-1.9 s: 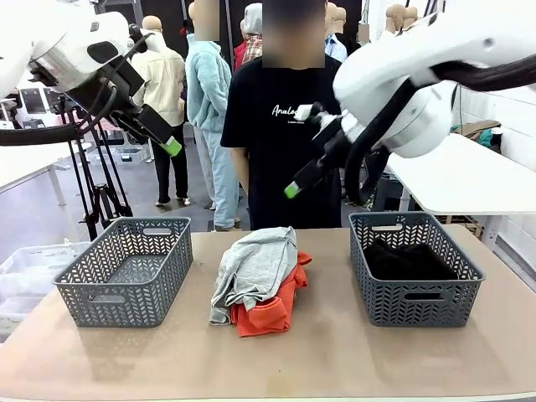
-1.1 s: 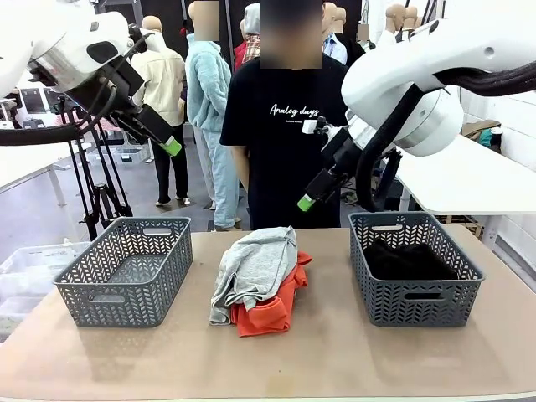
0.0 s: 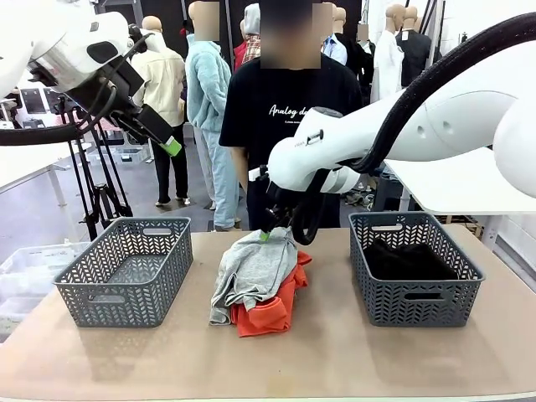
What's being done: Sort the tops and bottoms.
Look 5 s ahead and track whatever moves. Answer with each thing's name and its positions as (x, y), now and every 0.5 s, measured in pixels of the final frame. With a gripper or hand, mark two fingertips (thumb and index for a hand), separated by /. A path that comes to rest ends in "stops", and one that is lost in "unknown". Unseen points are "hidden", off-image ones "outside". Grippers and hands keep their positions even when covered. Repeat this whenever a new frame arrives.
light grey garment: (255, 270) (254, 270) (254, 270) (259, 262) (284, 220) (280, 191) (276, 187) stops
robot's right gripper: (283, 227)/(263, 238) (278, 249)/(260, 258) (274, 249)/(266, 252) (269, 242)/(266, 243) (294, 176)/(291, 177) (298, 139)/(295, 140) (290, 136)/(287, 138) stops

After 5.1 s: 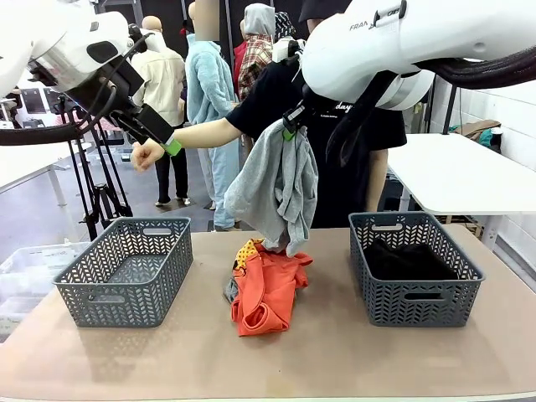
light grey garment: (276, 187) (276, 187) (276, 187) (276, 187) (268, 181) (229, 160) (186, 153) (185, 156) (142, 152) (109, 182) (110, 217)
human hand: (144, 168)/(137, 166) (157, 184)/(147, 199) (159, 183)/(150, 197) (159, 183)/(152, 197) (159, 183)/(152, 195) (155, 178)/(147, 190) (145, 166)/(137, 177) (145, 160)/(137, 174) (177, 185)/(170, 193) (253, 219)/(246, 222) outside
robot's left gripper: (175, 151)/(148, 139) (175, 151)/(148, 139) (171, 150)/(144, 139) (110, 141)/(87, 131) (79, 123)/(55, 114) stops
robot's right gripper: (290, 136)/(287, 137) (290, 136)/(287, 137) (290, 136)/(287, 137) (290, 135)/(287, 137) (289, 135)/(286, 137) (238, 99)/(235, 102) (181, 101)/(178, 103) (188, 97)/(185, 99) (147, 86)/(144, 88) (112, 108)/(110, 110) (110, 176)/(108, 178)

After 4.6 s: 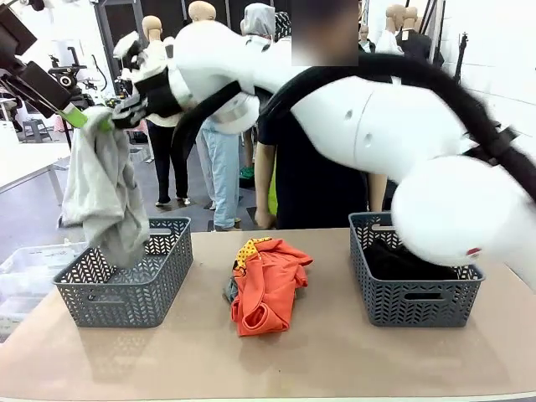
light grey garment: (104, 189) (111, 224) (118, 258) (121, 265) (122, 265) (125, 268) stops
robot's right gripper: (107, 122)/(105, 125) (113, 187)/(111, 189) (126, 223)/(124, 225) (133, 231)/(129, 236) (140, 202)/(130, 215) (148, 187)/(134, 201) (145, 190)/(131, 205) (145, 190)/(131, 205) (146, 187)/(132, 201) (183, 160)/(166, 168) (226, 176)/(205, 178)

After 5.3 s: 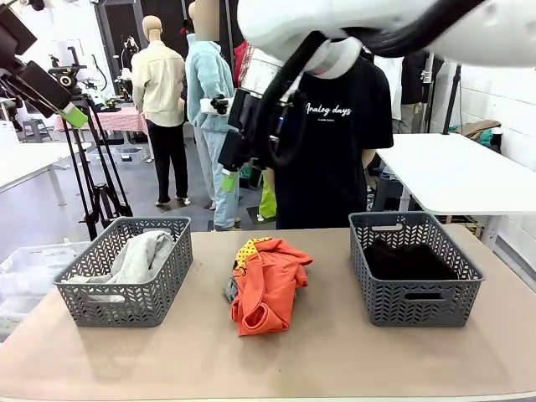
robot's left gripper: (81, 124)/(57, 114) (81, 124)/(57, 114) (81, 124)/(57, 114) (81, 124)/(57, 114) (81, 123)/(57, 114) (132, 162)/(111, 151) (180, 198)/(158, 181) (180, 199)/(158, 183) (232, 244)/(206, 229) (258, 258)/(231, 247) (252, 243)/(223, 230)
robot's right gripper: (250, 186)/(225, 188) (249, 188)/(224, 190) (288, 178)/(262, 179) (371, 197)/(340, 199) (387, 177)/(355, 182) stops

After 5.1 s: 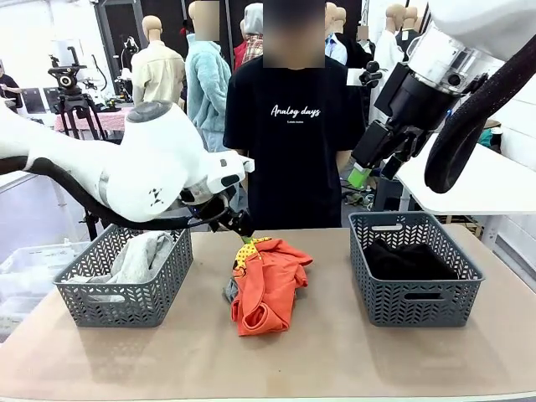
orange garment: (268, 286) (268, 286) (268, 286) (268, 286) (268, 286) (268, 284) (267, 276) (267, 278) (273, 251) (279, 223) (278, 217)
robot's left gripper: (249, 242)/(219, 230) (263, 263)/(232, 255) (273, 268)/(240, 264) (275, 277)/(243, 275) (264, 281)/(249, 280) (257, 273)/(256, 273) (257, 222)/(256, 222) (257, 224)/(256, 224) (265, 129)/(264, 129) (286, 72)/(285, 72) (286, 74)/(285, 74)

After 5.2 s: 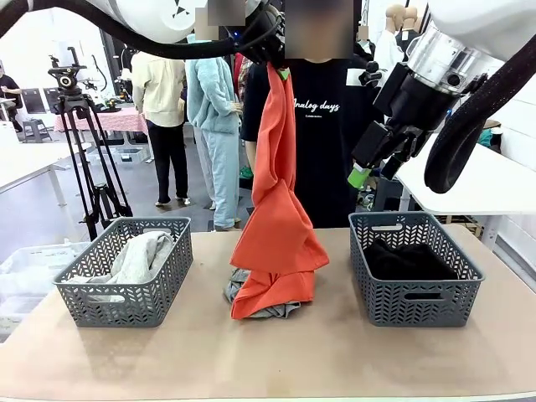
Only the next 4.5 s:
orange garment: (277, 217) (277, 217) (277, 217) (277, 217) (277, 217) (277, 217) (277, 217) (271, 212) (243, 187) (206, 178)
human hand: outside outside outside (250, 234)/(244, 239) (206, 209)/(198, 210) (152, 176)/(141, 182) (148, 187)/(138, 199) (149, 185)/(140, 198) (150, 179)/(142, 193) (152, 172)/(144, 185)
robot's left gripper: (286, 74)/(285, 74) (286, 74)/(285, 74) (286, 74)/(285, 74) (286, 74)/(285, 74) (286, 74)/(285, 74) (286, 74)/(285, 74) (286, 74)/(285, 74) (286, 74)/(285, 74) (239, 38)/(238, 37) (210, 29)/(209, 29)

